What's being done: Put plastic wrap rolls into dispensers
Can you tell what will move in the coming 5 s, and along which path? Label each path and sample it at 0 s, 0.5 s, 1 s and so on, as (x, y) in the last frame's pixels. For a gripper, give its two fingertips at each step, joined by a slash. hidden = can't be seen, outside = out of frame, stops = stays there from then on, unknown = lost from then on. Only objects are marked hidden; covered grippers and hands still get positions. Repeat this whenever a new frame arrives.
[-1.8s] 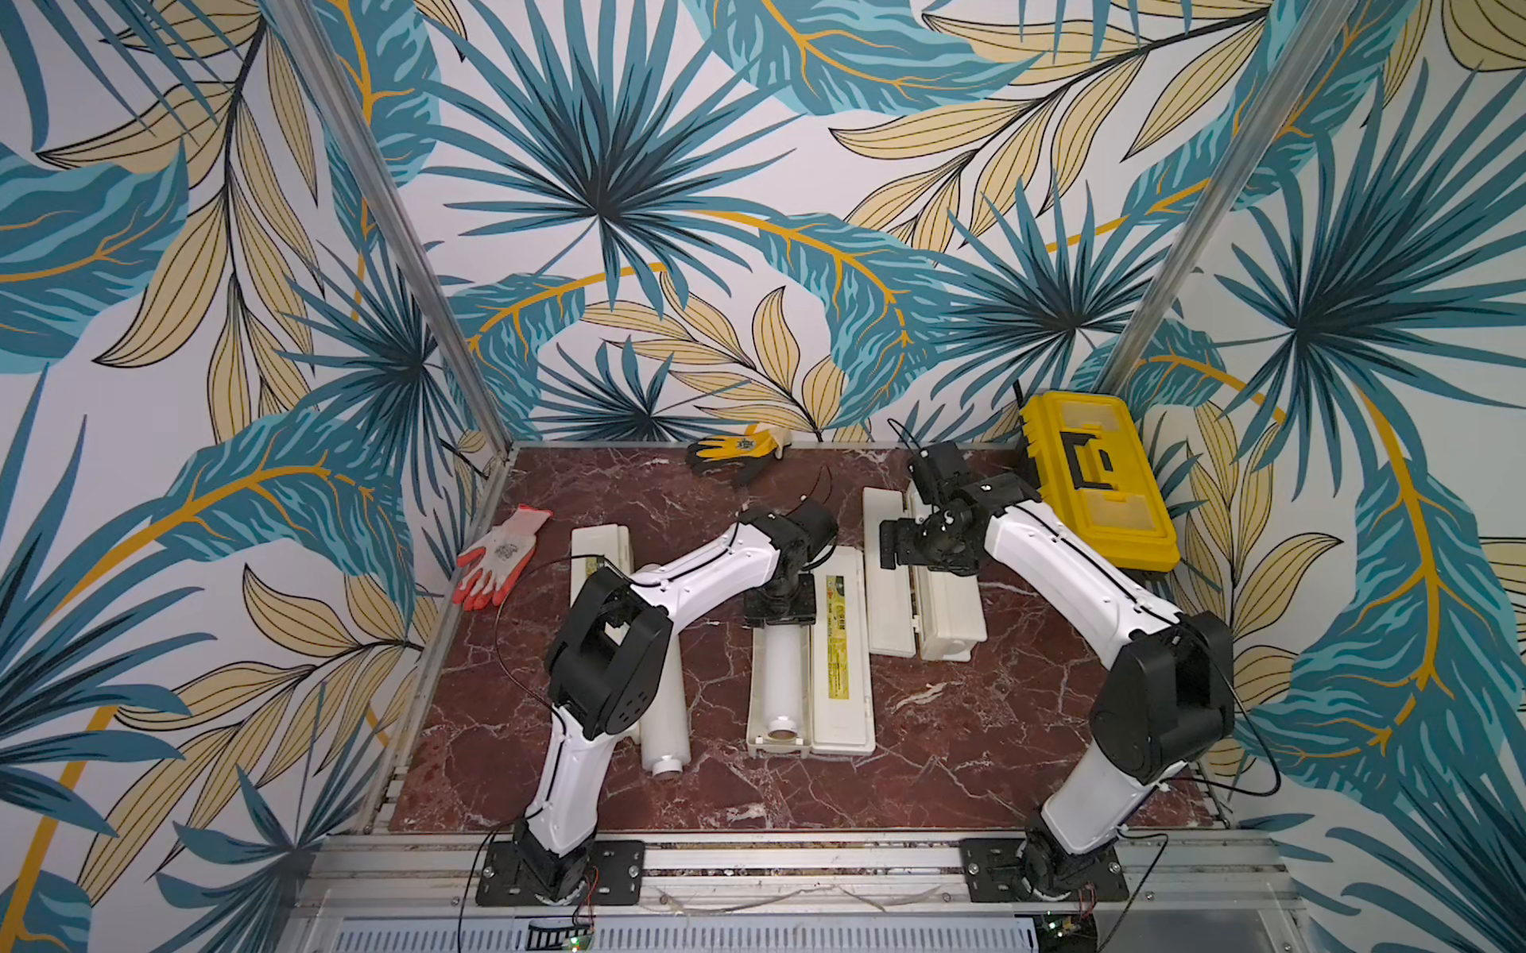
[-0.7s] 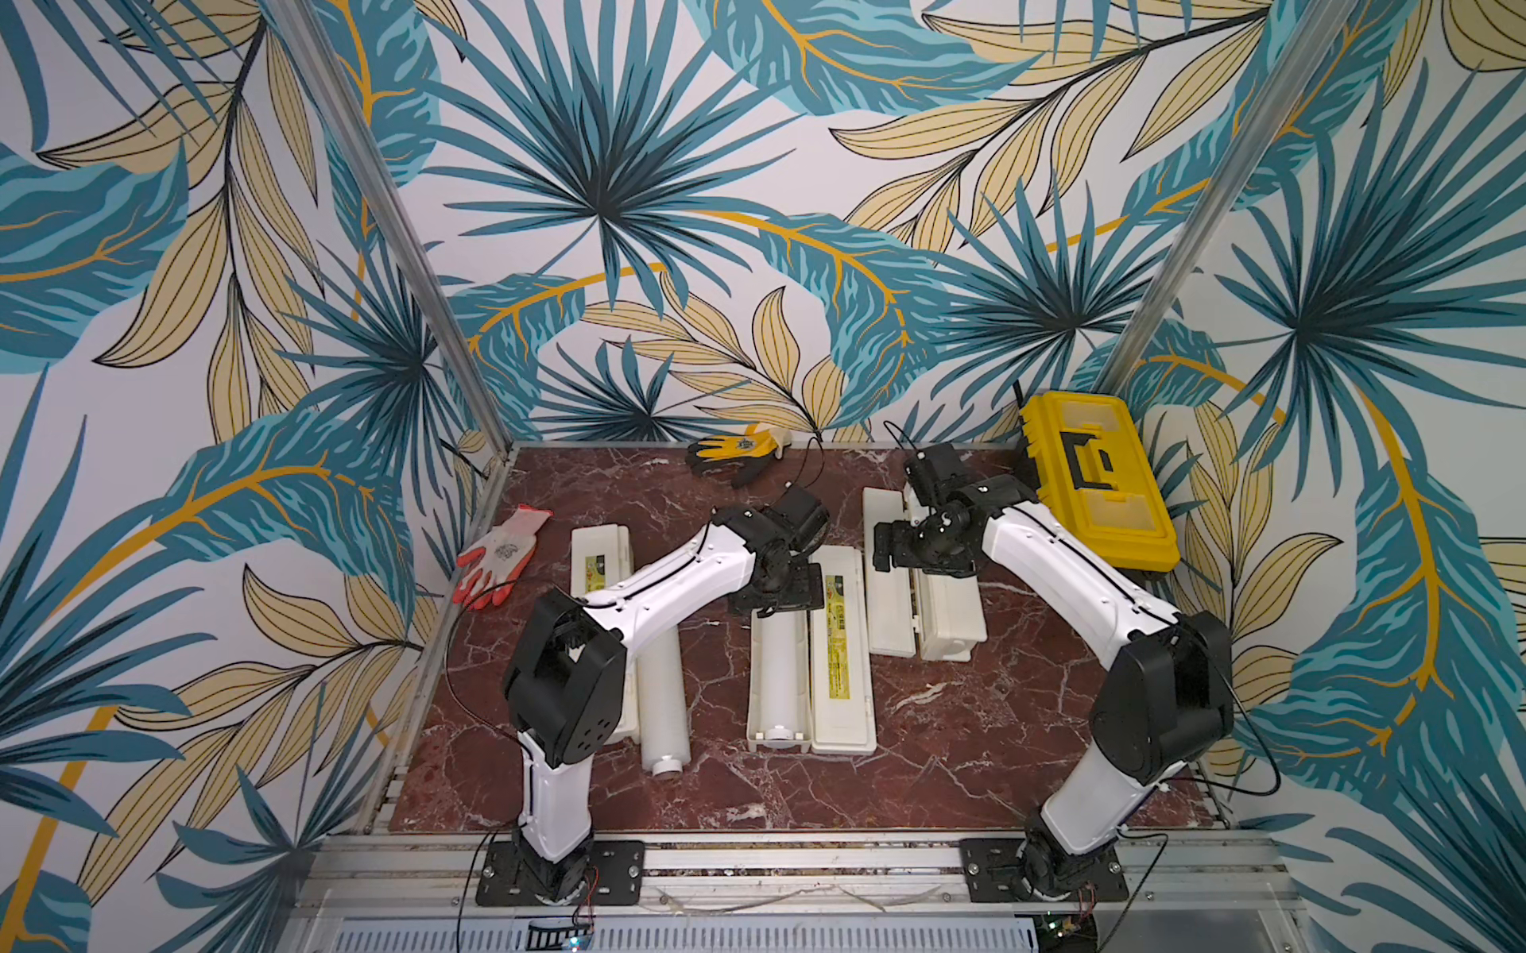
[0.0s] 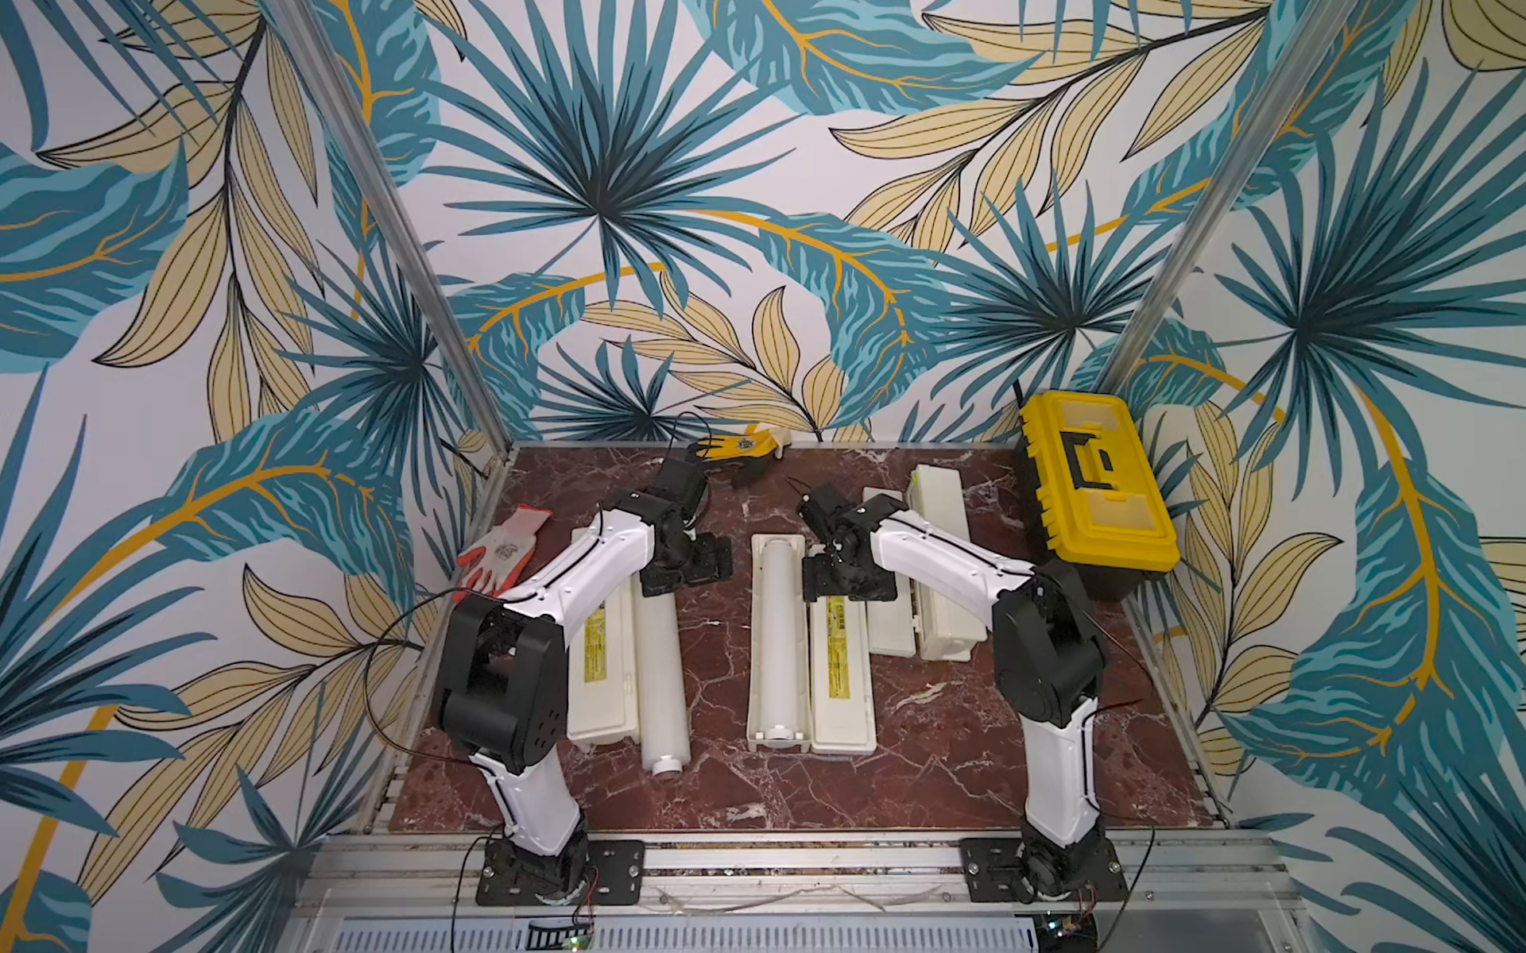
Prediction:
cream dispenser lid with yellow label: (839, 648) (839, 648) (835, 650) (834, 651) (833, 655) (826, 650) (806, 633) (789, 624) (777, 630) (765, 636) (761, 640)
robot's left gripper: (674, 587)/(729, 575) (665, 596)/(718, 582) (666, 599)/(718, 585) (665, 601)/(717, 586) (665, 602)/(717, 587) (665, 602)/(718, 588) (644, 593)/(696, 575) (623, 592)/(673, 569) stops
robot's right gripper: (817, 593)/(873, 593) (805, 599)/(862, 598) (792, 609)/(848, 604) (795, 616)/(851, 610) (795, 616)/(849, 613) (807, 615)/(856, 612) (788, 561)/(841, 557) (751, 576)/(802, 569) (732, 588)/(783, 581) (726, 591)/(779, 586) (718, 602)/(776, 594)

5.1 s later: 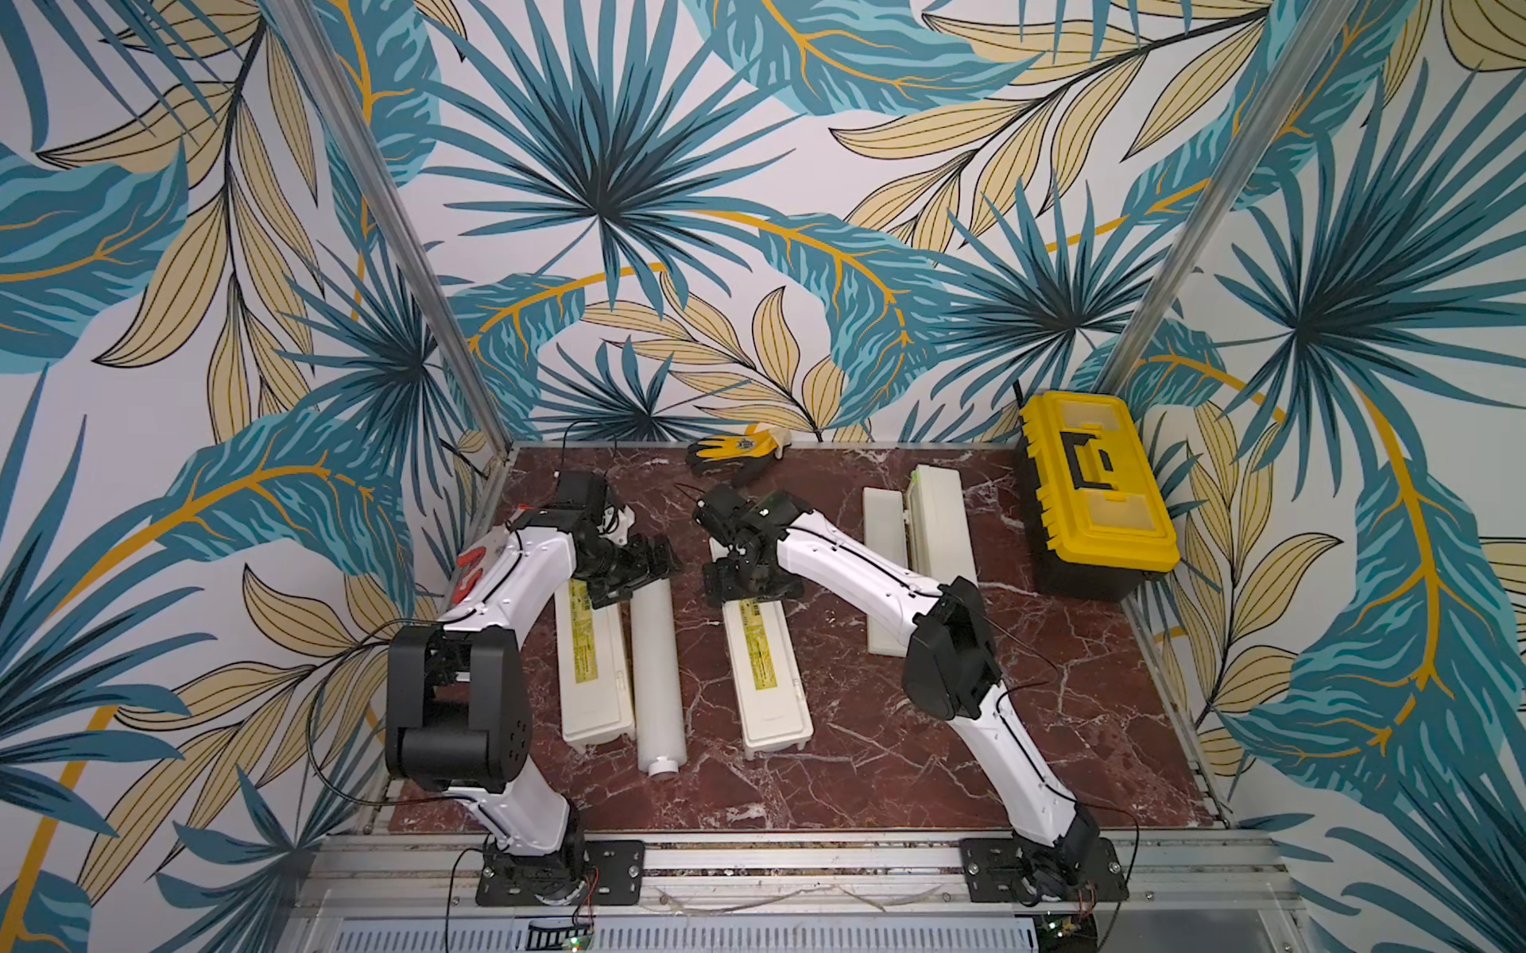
robot's left gripper: (634, 592)/(682, 570) (647, 597)/(696, 575) (657, 593)/(706, 571) (677, 608)/(726, 585) (685, 641)/(737, 617) (696, 663)/(749, 640) (728, 669)/(756, 652) (730, 675)/(758, 656) (719, 698)/(759, 675) (738, 714)/(757, 704) (717, 670)/(756, 654)
robot's right gripper: (718, 602)/(776, 594) (717, 596)/(776, 587) (730, 576)/(790, 559) (777, 636)/(820, 628) (763, 656)/(792, 652) (760, 647)/(786, 647) stops

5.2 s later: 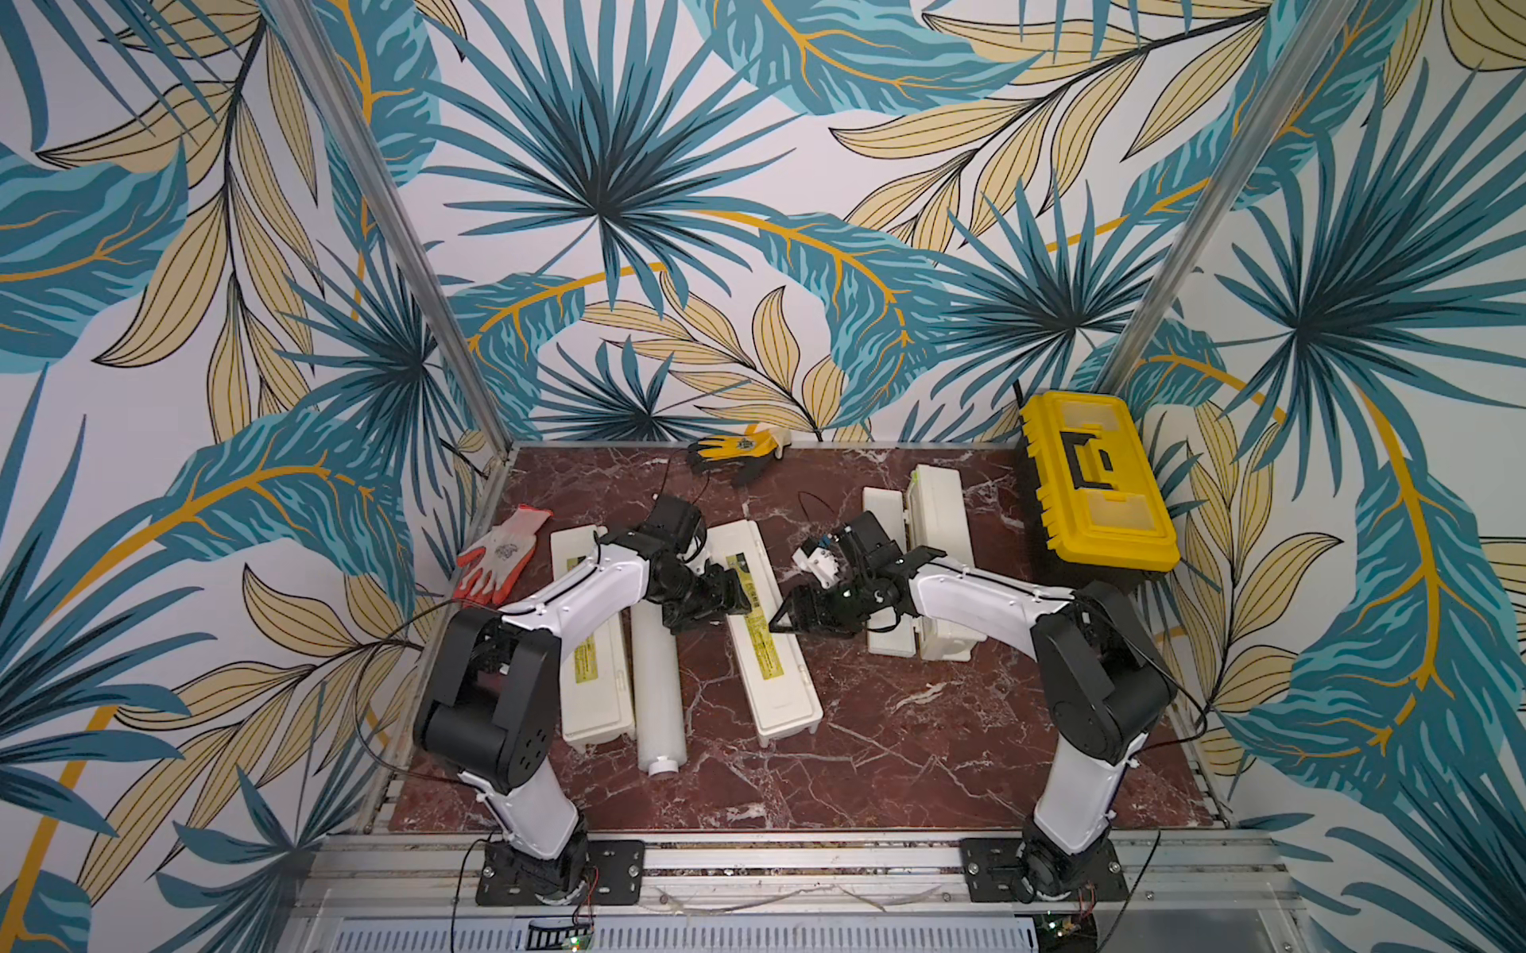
cream dispenser lid with yellow label: (763, 627) (777, 617) (781, 617) (782, 617) (782, 617) (782, 617) (782, 617) (782, 619) (780, 616) (793, 605) (823, 608)
robot's left gripper: (709, 625)/(747, 610) (736, 581)/(764, 573) (743, 583)/(776, 575) (731, 568)/(764, 556) (726, 563)/(761, 547) (678, 566)/(715, 543) (677, 582)/(714, 560) (685, 582)/(723, 561) (710, 590)/(750, 570) (738, 585)/(779, 567) (759, 580)/(800, 563)
robot's right gripper: (772, 627)/(801, 632) (777, 546)/(809, 558) (775, 532)/(798, 543) (777, 536)/(793, 544) (789, 517)/(827, 526) (755, 576)/(808, 574) (750, 584)/(802, 581) (750, 584)/(793, 584) (749, 579)/(789, 584) (776, 562)/(827, 568) (793, 597)/(835, 603)

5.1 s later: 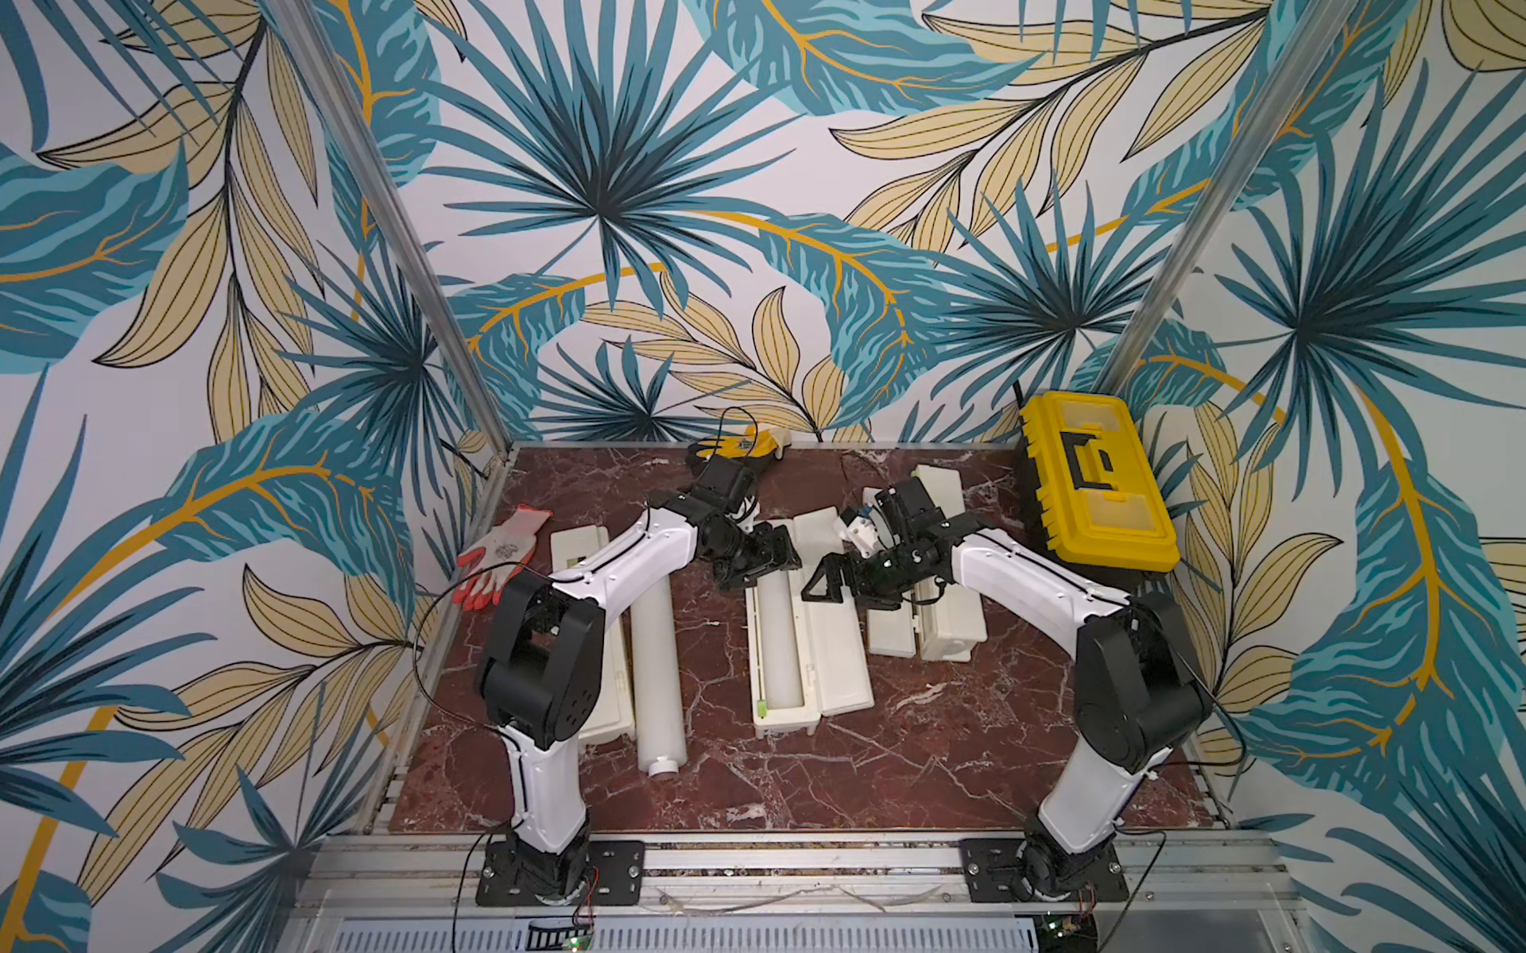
cream dispenser with hinged lid: (923, 567) (923, 567) (923, 567) (923, 567) (928, 567) (941, 567) (949, 567) (954, 565) (959, 563) (968, 560) (974, 558)
robot's left gripper: (758, 580)/(799, 564) (730, 568)/(774, 551) (718, 568)/(762, 552) stops
robot's right gripper: (802, 596)/(843, 603) (797, 605)/(817, 612) (832, 573)/(889, 576) (912, 555)/(963, 548) (923, 560)/(961, 551) (946, 564)/(969, 560) (952, 565)/(998, 559) (957, 561)/(1001, 556) (966, 553)/(1008, 552) (978, 549)/(1011, 553) (985, 540)/(1011, 545)

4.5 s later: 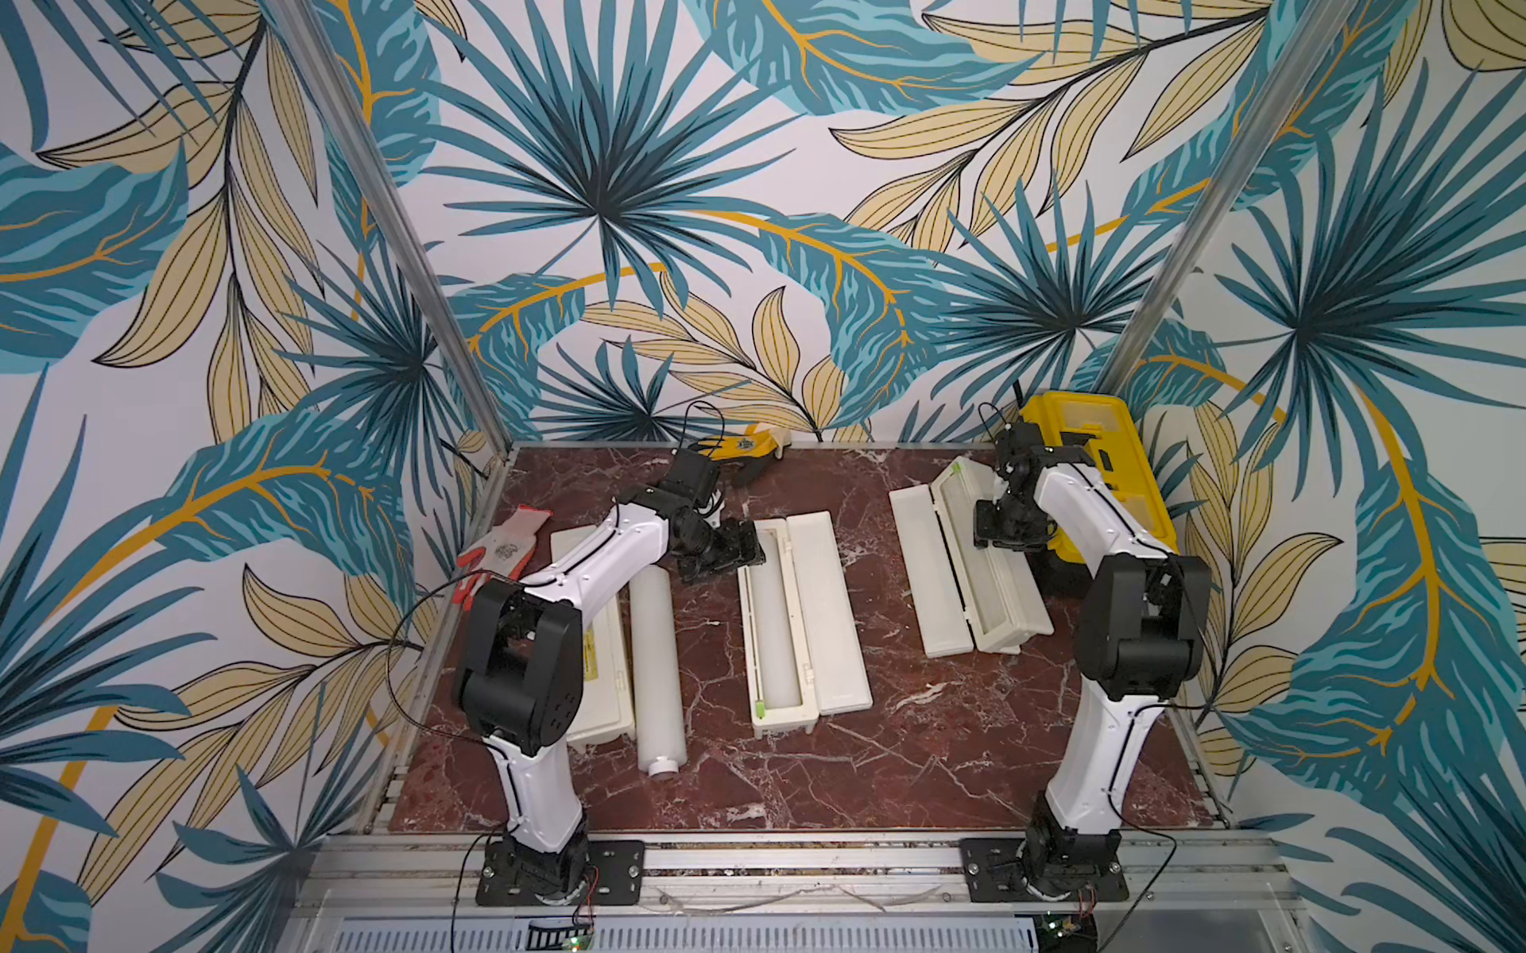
white plastic wrap roll: (772, 619) (772, 619) (772, 619) (772, 619) (772, 619) (772, 619) (792, 619) (810, 619) stops
cream dispenser tray: (777, 627) (777, 627) (777, 627) (777, 627) (777, 627) (777, 627) (793, 625) (812, 624) stops
cream dispenser lid with yellow label: (827, 612) (827, 612) (827, 612) (827, 612) (827, 612) (827, 612) (848, 618) (865, 616) stops
cream dispenser with hinged lid: (968, 560) (974, 558) (962, 550) (934, 542) stops
robot's left gripper: (720, 575)/(765, 559) (718, 575)/(764, 558) (718, 574)/(763, 558) (720, 580)/(765, 564) (719, 583)/(764, 567) (735, 599)/(779, 585) (765, 607)/(801, 587) (777, 608)/(816, 585) (664, 555)/(724, 540) (545, 589)/(607, 568) (543, 615)/(603, 593)
robot's right gripper: (978, 549)/(1011, 553) (985, 540)/(1011, 545) (971, 528)/(994, 535) (957, 520)/(977, 527) (951, 532)/(975, 540) (946, 538)/(990, 547) (947, 570)/(993, 582) (931, 562)/(976, 573) (827, 578)/(877, 573) (773, 590)/(812, 582) (772, 572)/(798, 565)

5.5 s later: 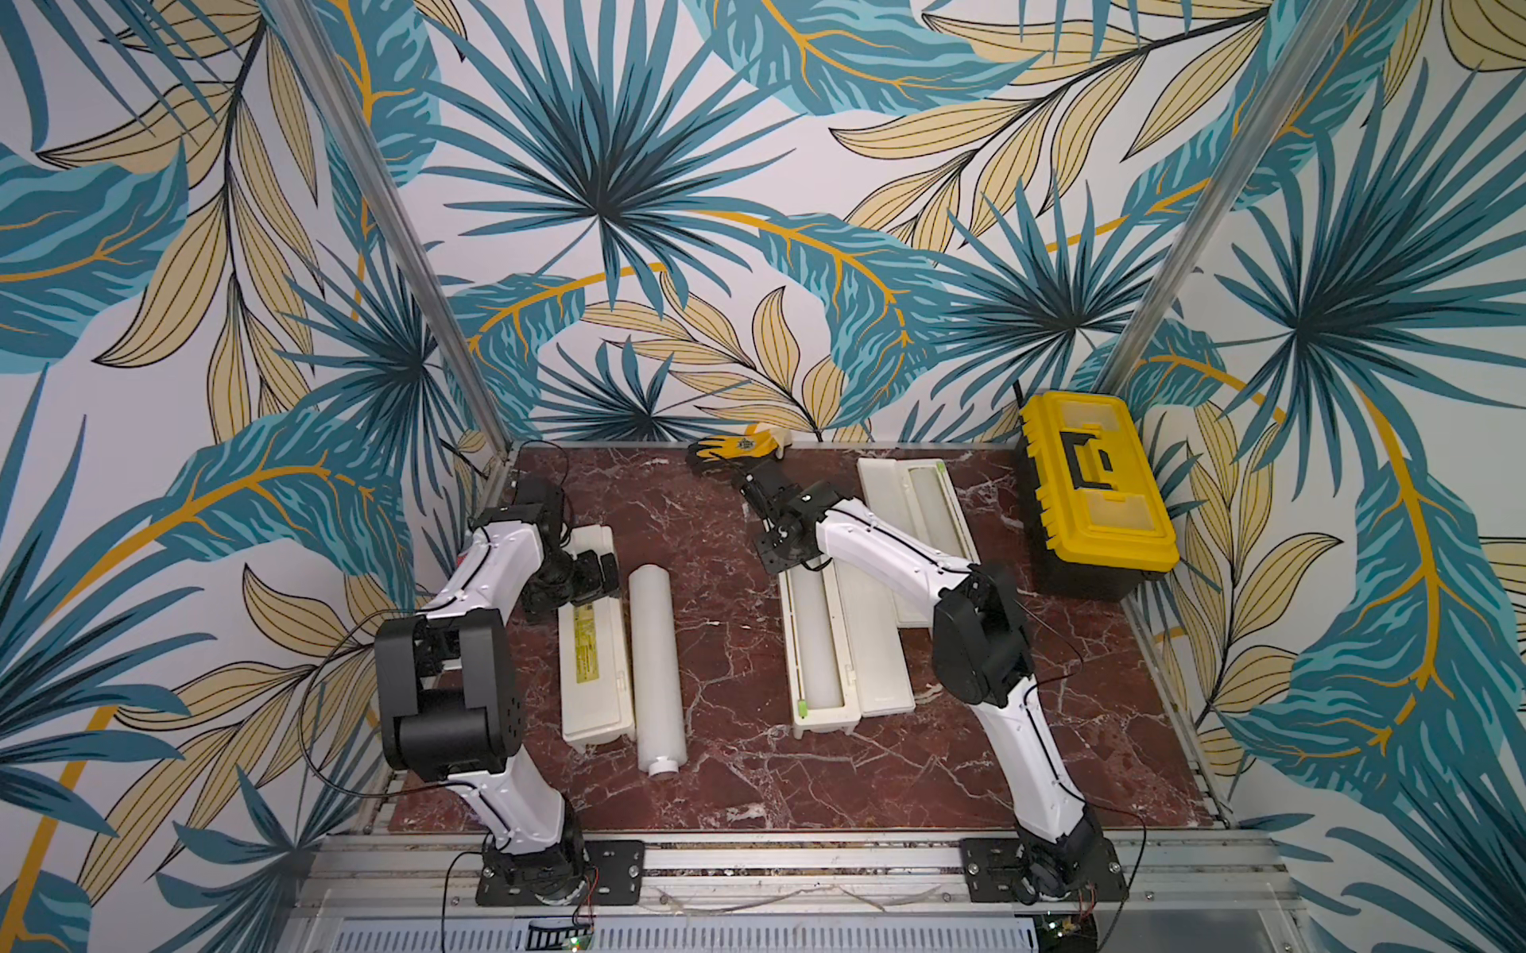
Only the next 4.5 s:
white plastic wrap roll: (813, 619) (813, 612) (818, 612) (820, 612) (829, 612) (841, 614) (851, 616) stops
cream dispenser tray: (815, 624) (815, 619) (820, 619) (823, 619) (831, 619) (843, 621) (853, 622) stops
cream dispenser lid with yellow label: (868, 615) (868, 610) (874, 611) (877, 612) (886, 614) (898, 613) (908, 611) stops
cream dispenser with yellow label: (591, 636) (594, 634) (595, 622) (600, 613) (623, 592) (645, 572) (686, 568) (740, 574) (754, 592) (743, 611)
white plastic wrap roll: (656, 667) (658, 667) (674, 664) (690, 662) (705, 659) (715, 658) (713, 659) (706, 662) (704, 660) (682, 664)
robot's left gripper: (562, 616)/(619, 594) (572, 621)/(624, 602) (572, 616)/(621, 598) (570, 598)/(620, 579) (605, 572)/(655, 554) (617, 547)/(667, 528) (660, 542)/(708, 525) (723, 554)/(770, 541) (742, 574)/(790, 565) (718, 598)/(766, 590)
robot's right gripper: (775, 557)/(797, 548) (773, 544)/(799, 531) (785, 570)/(836, 548) (781, 609)/(832, 582) (792, 620)/(842, 591) (758, 630)/(808, 598) (787, 637)/(840, 606) (831, 574)/(891, 557) (906, 561)/(966, 563) (940, 558)/(993, 572)

